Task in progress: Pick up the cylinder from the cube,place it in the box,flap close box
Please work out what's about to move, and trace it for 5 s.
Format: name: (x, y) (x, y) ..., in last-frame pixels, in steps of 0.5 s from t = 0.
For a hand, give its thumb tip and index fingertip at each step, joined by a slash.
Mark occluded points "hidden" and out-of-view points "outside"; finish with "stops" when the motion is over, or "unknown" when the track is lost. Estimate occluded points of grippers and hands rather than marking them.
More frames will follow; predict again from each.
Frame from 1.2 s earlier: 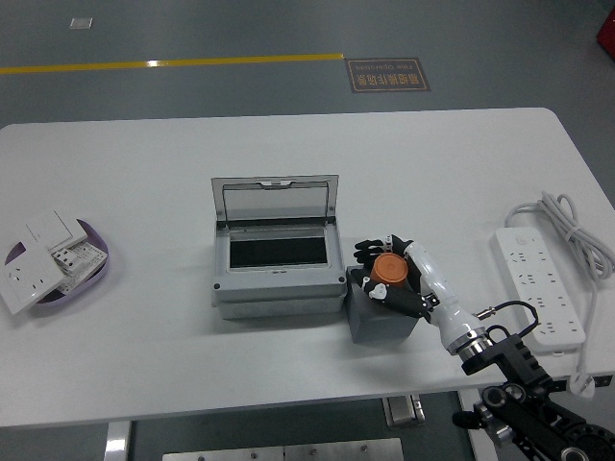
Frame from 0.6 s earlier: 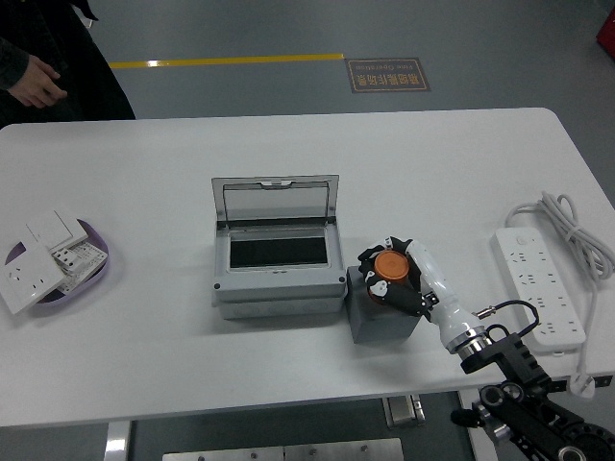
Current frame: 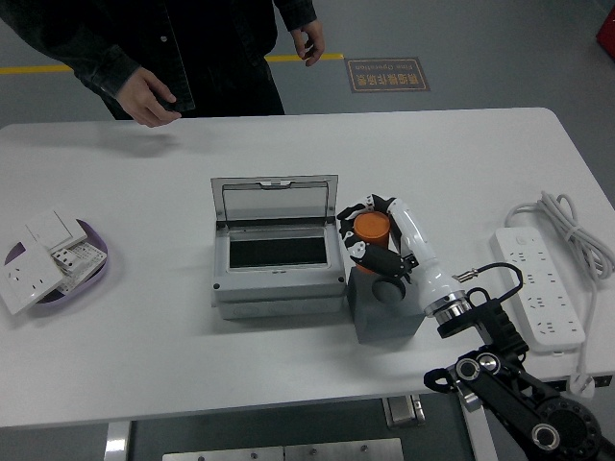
orange cylinder: (371, 241) (323, 226) (296, 233) (288, 234) (283, 233) (276, 249) (271, 250) stops
transparent box lid: (276, 200) (276, 200) (276, 200) (276, 200) (276, 200) (276, 200) (276, 200) (276, 201) (276, 206) (277, 230) (279, 247)
black and white robot hand: (347, 236)/(341, 228) (296, 230)/(292, 222) (269, 245)/(262, 236) (261, 248)/(249, 231) (258, 246)/(239, 220) (246, 250)/(237, 226) (242, 216)/(239, 185) (251, 187)/(251, 153) (263, 202)/(263, 172) (263, 245)/(261, 215) (285, 237)/(280, 213)
human hand on the left: (175, 101)/(180, 115) (227, 164)/(201, 208) (243, 178)/(211, 231) (246, 178)/(212, 231) (248, 177)/(212, 231) (248, 177)/(212, 231) (248, 176)/(213, 231) (248, 176)/(213, 231) (248, 177)/(213, 231) (246, 182)/(212, 233) (148, 119)/(119, 163)
human hand on the right: (302, 56)/(307, 65) (310, 159)/(341, 187) (311, 176)/(343, 218) (311, 175)/(341, 220) (312, 175)/(340, 221) (313, 176)/(340, 222) (313, 176)/(340, 223) (313, 176)/(340, 224) (314, 177)/(342, 222) (315, 185)/(346, 222) (260, 154)/(276, 175)

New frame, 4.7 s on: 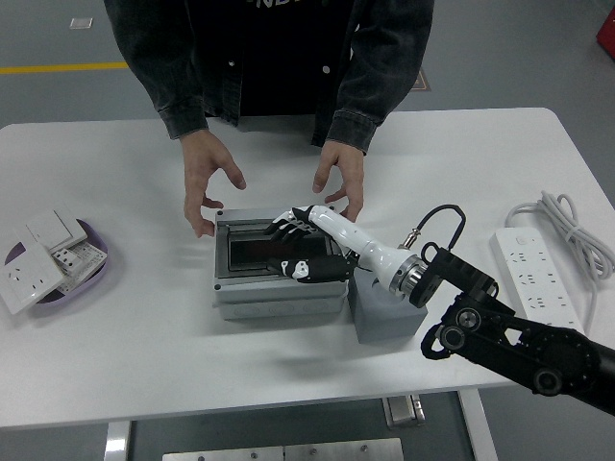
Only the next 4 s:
black and white robot hand: (267, 262)/(265, 232) (297, 220)/(289, 201) (391, 160)/(389, 138) (544, 158)/(550, 131) (584, 150)/(596, 114) (596, 159)/(603, 113) outside outside outside
human hand on the left: (242, 187)/(211, 234) (85, 73)/(57, 115) outside outside outside outside outside outside outside
human hand on the right: (316, 191)/(346, 225) (222, 130)/(229, 142) outside outside outside outside outside outside outside

